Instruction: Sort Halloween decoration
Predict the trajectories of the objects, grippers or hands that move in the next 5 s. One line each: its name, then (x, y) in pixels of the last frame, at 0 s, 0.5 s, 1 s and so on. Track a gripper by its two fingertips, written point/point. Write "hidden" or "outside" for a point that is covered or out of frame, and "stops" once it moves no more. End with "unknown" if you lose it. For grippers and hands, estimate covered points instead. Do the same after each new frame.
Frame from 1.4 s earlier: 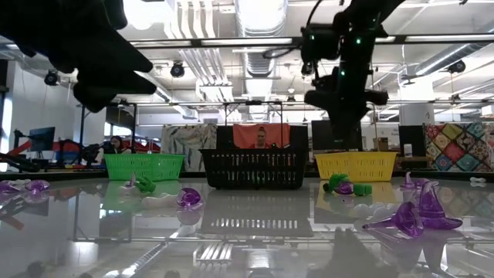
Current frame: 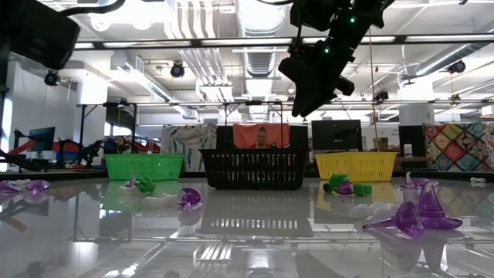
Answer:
robot's left gripper: outside outside outside outside outside outside (135, 16)/(135, 16) outside outside outside outside
robot's right gripper: (295, 115)/(302, 116) (295, 116)/(302, 116) (294, 115)/(301, 116) (294, 115)/(301, 116) (293, 115)/(300, 115) (293, 115)/(300, 115) (287, 111)/(293, 112) (241, 48)/(243, 55) outside/(195, 10) outside outside

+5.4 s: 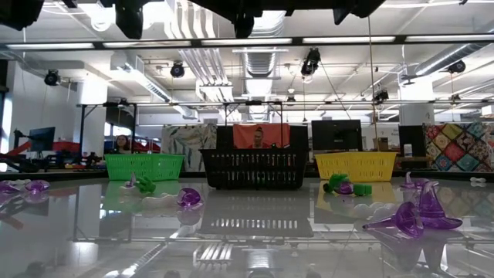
robot's left gripper: outside outside outside outside (175, 9)/outside (176, 19)/(175, 5) (176, 20)/(175, 6) (162, 75)/(164, 63) (97, 146)/(99, 136) (64, 149)/(68, 143) (93, 166)/(99, 161)
robot's right gripper: outside outside outside outside (242, 83)/(242, 83) (354, 136)/(355, 136) (350, 140)/(356, 138) (337, 125)/(343, 123) (324, 115)/(331, 114) stops

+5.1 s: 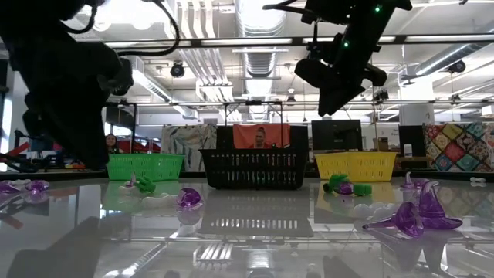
robot's left gripper: (99, 168)/(104, 164) (109, 145)/(97, 145) (111, 142)/(102, 142) (139, 147)/(136, 149) (136, 156)/(132, 158) (125, 139)/(116, 133) (67, 128)/(50, 121) (136, 153)/(131, 155) (136, 167)/(131, 170) (130, 174)/(129, 174) (133, 169)/(133, 169)

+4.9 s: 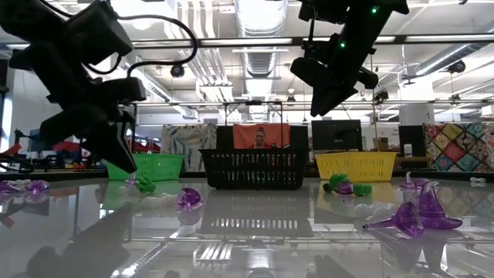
purple witch hat: (131, 180) (135, 158) (143, 129) hidden hidden hidden hidden hidden hidden hidden hidden
robot's left gripper: (133, 171)/(133, 171) (136, 148)/(136, 148) (142, 122)/(142, 122) (133, 140)/(134, 141) (148, 123)/(151, 123) (165, 88)/(168, 88) (172, 71)/(173, 69) stops
robot's right gripper: (314, 115)/(320, 115) (314, 116)/(320, 115) (311, 115)/(317, 115) (315, 120)/(321, 120) (313, 124)/(318, 127) (373, 115)/(380, 122) outside outside outside outside outside

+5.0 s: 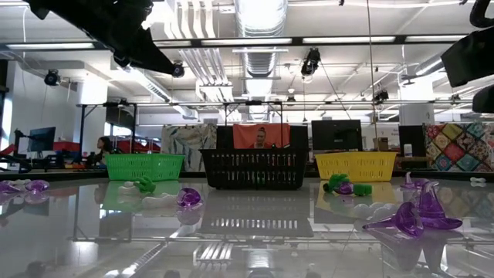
green toy hand: hidden hidden hidden (381, 93) (287, 91) (248, 134) (226, 170) (222, 178) stops
robot's left gripper: (172, 71)/(173, 70) (172, 71)/(173, 70) (172, 71)/(173, 69) (175, 66)/(177, 64) (176, 63)/(179, 59) (171, 51)/(172, 45) (151, 74)/(151, 66) (45, 176)/(51, 174) (41, 175)/(45, 177) (40, 182)/(42, 184) (59, 176)/(59, 177)
robot's right gripper: outside outside outside (386, 94)/(386, 94) (281, 104)/(281, 104) (261, 121)/(264, 121) (256, 112)/(262, 111) (247, 96)/(252, 96) stops

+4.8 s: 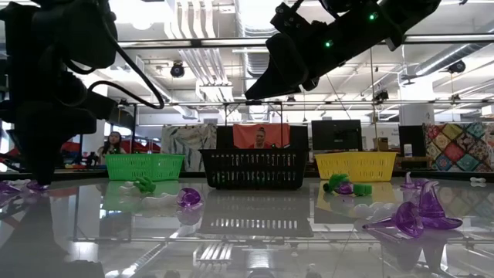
purple witch hat: (38, 185) (47, 179) (55, 172) (55, 174) (56, 185) stops
robot's left gripper: (42, 183)/(42, 183) (91, 151)/(91, 151) (63, 167)/(63, 167) (60, 168)/(60, 168) (55, 147)/(58, 149) outside outside outside outside outside outside
robot's right gripper: (247, 97)/(253, 97) (247, 97)/(253, 98) (247, 98)/(252, 99) (247, 98)/(252, 99) (247, 98)/(253, 99) (244, 98)/(249, 100) (239, 90)/(244, 92) (233, 77)/(237, 79) stops

